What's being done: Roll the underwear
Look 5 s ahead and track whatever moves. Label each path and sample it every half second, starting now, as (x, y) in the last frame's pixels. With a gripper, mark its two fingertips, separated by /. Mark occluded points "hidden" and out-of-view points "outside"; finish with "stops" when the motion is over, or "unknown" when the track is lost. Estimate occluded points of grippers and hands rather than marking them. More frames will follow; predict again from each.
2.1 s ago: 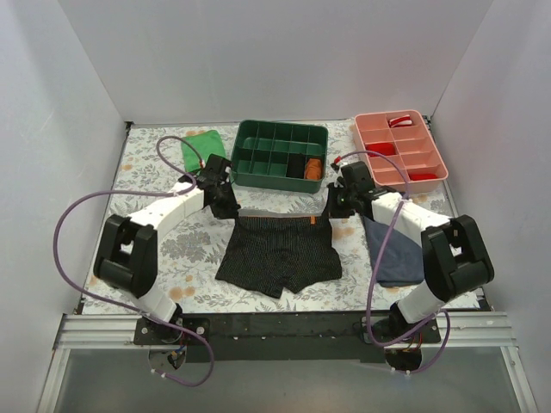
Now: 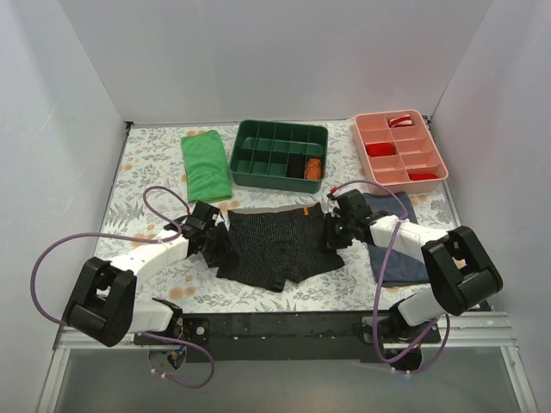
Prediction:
black striped underwear: (279, 246) (278, 249) (278, 249) (278, 249) (278, 249) (278, 249) (278, 249) (278, 249) (278, 247) (274, 243) (267, 243)
robot's left gripper: (229, 263)/(238, 257) (239, 212)/(256, 202) (297, 214)/(317, 210) (308, 208)/(326, 204) (310, 210)/(326, 206) (311, 209)/(322, 207) (313, 209)/(318, 208) (317, 208)/(317, 208) (317, 203)/(317, 203) (305, 195)/(305, 195) (272, 194)/(272, 194)
robot's right gripper: (319, 248)/(321, 248) (320, 233)/(333, 233) (338, 255)/(351, 258) (337, 263)/(349, 265) (334, 263)/(346, 265) (331, 260)/(343, 263) (332, 262)/(337, 263) (334, 262)/(334, 262) (331, 251)/(331, 251) (320, 249)/(320, 249) (299, 254)/(299, 254)

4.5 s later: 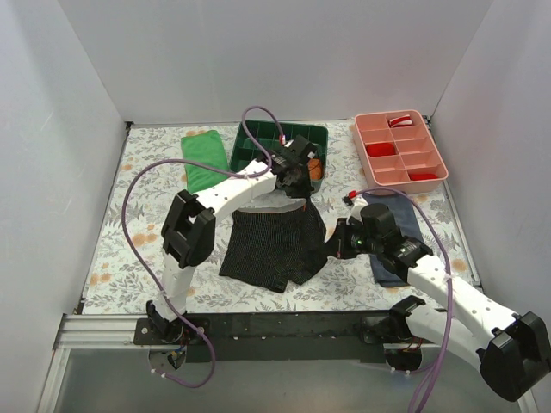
black striped underwear: (275, 244) (267, 243) (261, 243) (259, 245) (257, 246) (255, 247) stops
robot's left gripper: (307, 195)/(307, 195) (274, 195)/(274, 195) (257, 195)/(257, 195) (246, 198)/(246, 198) (238, 203)/(238, 203) (231, 205)/(231, 205) (229, 210)/(229, 210) (229, 209)/(229, 209) (225, 209)/(234, 205) (214, 207)/(234, 197) (214, 204)/(235, 194)
robot's right gripper: (321, 249)/(321, 249) (301, 253)/(301, 253) (278, 256)/(278, 255) (258, 262)/(258, 262) (245, 268)/(245, 268) (235, 268)/(235, 268) (234, 269)/(234, 269) (233, 269)/(233, 269) (226, 267)/(229, 265) (222, 266)/(230, 261) (270, 250)/(270, 250)

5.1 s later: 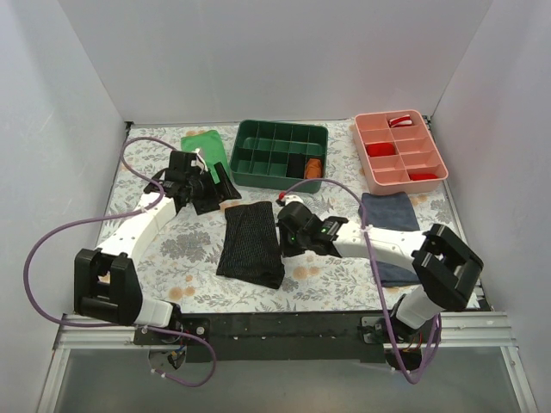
robot's left gripper: (222, 207)/(240, 197) (240, 214)/(255, 205) (239, 212)/(254, 204) (238, 212)/(253, 205) (237, 217)/(252, 209) (235, 217)/(251, 210) (236, 217)/(251, 211) (235, 215)/(250, 209) (233, 211)/(248, 206) stops
robot's right gripper: (280, 251)/(280, 251) (284, 258)/(284, 258) (280, 268)/(280, 268) (281, 263)/(281, 263) (277, 276)/(277, 276) (287, 287)/(287, 287) (271, 268)/(271, 268) (274, 281)/(274, 281) (276, 282)/(276, 282) stops

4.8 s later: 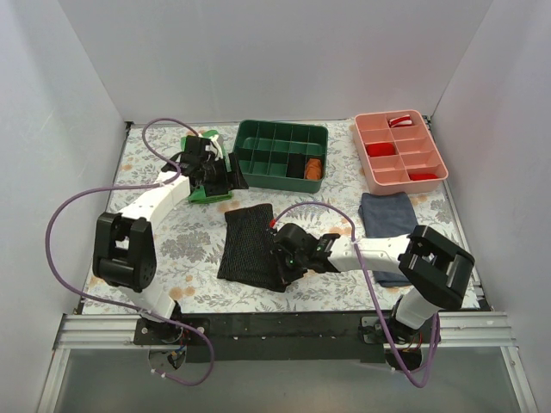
black striped underwear: (251, 248) (253, 248) (255, 248) (256, 247) (258, 247) stops
robot's left gripper: (229, 192)/(247, 187) (231, 222)/(246, 217) (232, 217)/(247, 212) (233, 212)/(251, 206) (234, 228)/(252, 221) (247, 247)/(260, 241) (240, 259)/(251, 254) (235, 259)/(250, 252) (221, 245)/(246, 233) (210, 240)/(234, 226) (211, 240)/(235, 227)
robot's right gripper: (278, 281)/(278, 281) (279, 281)/(279, 281) (282, 282)/(282, 282) (283, 279)/(285, 278) (282, 239)/(284, 239) (272, 214)/(272, 214) (275, 218)/(275, 218) (274, 218)/(276, 217) (276, 223)/(282, 222) (266, 262)/(272, 260) (283, 277)/(290, 275)

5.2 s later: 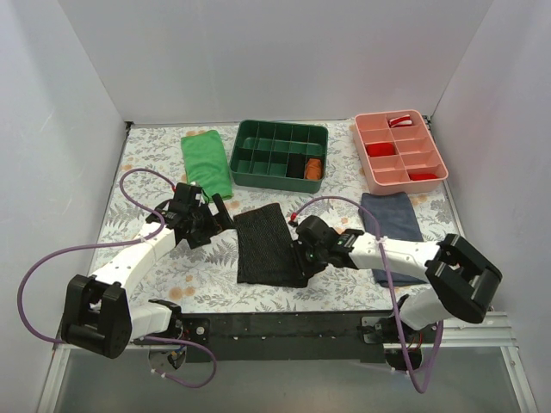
robot's left gripper: (212, 240)/(235, 227) (221, 235)/(237, 226) (229, 226)/(239, 220) (236, 219)/(243, 215) stops
robot's right gripper: (294, 275)/(303, 271) (293, 262)/(303, 257) (271, 272)/(280, 266) (258, 277)/(267, 271) (246, 279)/(257, 271) (245, 282)/(257, 274) (244, 281)/(256, 272) (240, 282)/(253, 272) (242, 283)/(253, 275) (250, 276)/(250, 276) (265, 277)/(265, 277)

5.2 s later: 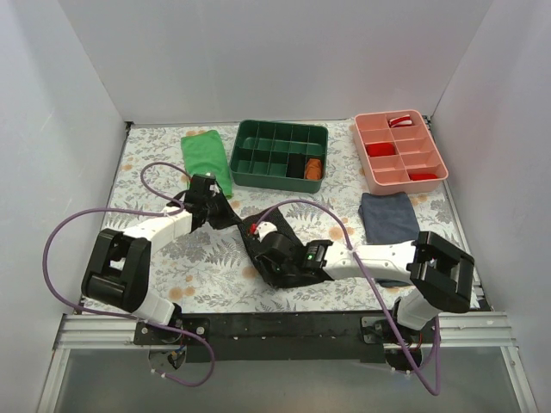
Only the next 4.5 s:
black striped underwear: (278, 250) (282, 255) (284, 255) (280, 256) (276, 257) (278, 254) (281, 251) (285, 250) (290, 250) (293, 250)
robot's left gripper: (240, 221)/(241, 221) (239, 220)/(240, 219) (245, 223)/(246, 223) (232, 232)/(233, 232) (236, 222)/(236, 222) (234, 232)/(235, 232) (248, 214)/(249, 214) (263, 210)/(263, 210) (274, 211)/(274, 211) (286, 207)/(286, 207)
robot's right gripper: (265, 279)/(265, 279) (276, 278)/(276, 278) (283, 279)/(283, 279) (284, 281)/(284, 281) (282, 279)/(282, 279) (284, 279)/(284, 279) (285, 275)/(285, 275) (291, 276)/(291, 276) stops

